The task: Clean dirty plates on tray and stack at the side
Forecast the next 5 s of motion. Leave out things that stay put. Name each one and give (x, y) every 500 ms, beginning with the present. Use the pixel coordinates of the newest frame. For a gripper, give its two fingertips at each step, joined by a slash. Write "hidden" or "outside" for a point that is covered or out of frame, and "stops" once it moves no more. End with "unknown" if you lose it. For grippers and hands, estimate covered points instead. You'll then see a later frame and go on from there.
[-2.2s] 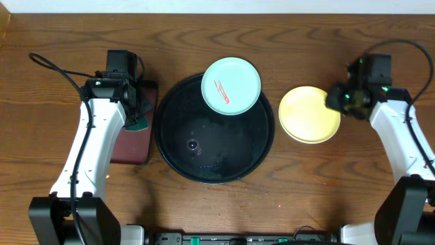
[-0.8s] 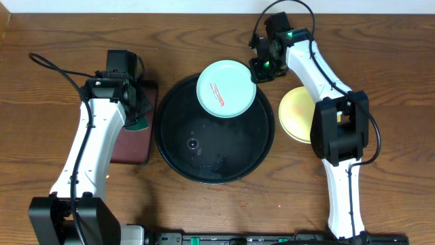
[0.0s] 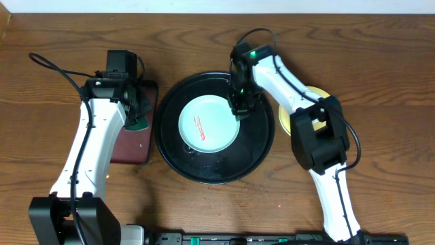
green sponge: (137, 116) (156, 114) (186, 119) (199, 125) (206, 129) (199, 128) (205, 126) (194, 126) (186, 125) (178, 123) (164, 120)
robot's left gripper: (130, 112)/(132, 111) (151, 109)/(153, 108) (183, 115)/(184, 115) (202, 130)/(203, 130) (202, 126)/(203, 126) (191, 131)/(192, 130) (201, 123)/(203, 122) (196, 129)/(197, 129) (205, 115)/(206, 115) (173, 120)/(174, 120) (160, 116)/(161, 116)

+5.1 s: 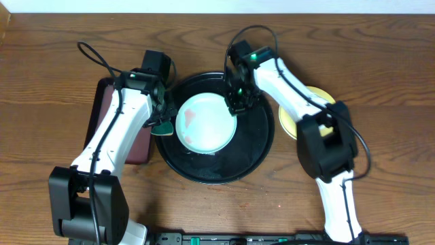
light green plate: (206, 122) (226, 104) (237, 96) (244, 82) (247, 74) (237, 87) (241, 104) (300, 100) (311, 109) (306, 113) (304, 113)
green sponge: (162, 120) (152, 118) (139, 118) (134, 118) (131, 118) (131, 118) (131, 118) (131, 118) (131, 119) (127, 112) (124, 116)
robot's left gripper: (158, 116)/(160, 116) (146, 114)/(148, 114) (131, 115)/(133, 114) (124, 116)/(125, 115) (124, 116)/(125, 115) (124, 116)/(125, 115) (124, 116)/(125, 115) (124, 116)/(125, 115) (124, 116)/(125, 115) (123, 107)/(125, 106) (121, 113)/(123, 113)
robot's right gripper: (233, 114)/(233, 114) (252, 94)/(252, 94) (254, 93)/(254, 93) (260, 85)/(260, 85) (273, 74)/(273, 74) (260, 89)/(260, 89) (268, 85)/(268, 85) (347, 93)/(347, 93) (338, 114)/(344, 117) (317, 102)/(334, 106) (313, 97)/(332, 101)

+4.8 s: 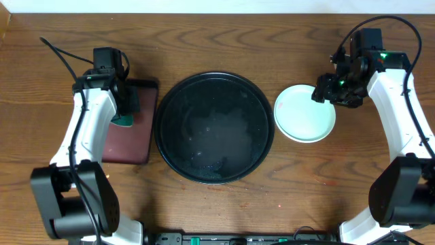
green sponge: (123, 112) (127, 124) stops
robot's left gripper: (120, 107)/(122, 107) (114, 123)/(136, 121) (86, 99)/(115, 91) (83, 98)/(112, 90) stops
robot's right gripper: (313, 97)/(332, 100) (313, 98)/(332, 101) (325, 81)/(344, 84) (333, 74)/(375, 80) (342, 78)/(387, 81) (342, 81)/(390, 74) (323, 129)/(364, 122) (310, 143)/(347, 136) stops

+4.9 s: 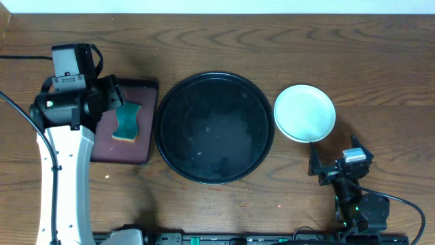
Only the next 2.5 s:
robot's left gripper: (83, 99)/(112, 90) (73, 94)/(105, 83) (108, 127)/(137, 125) (118, 140)/(146, 139) stops

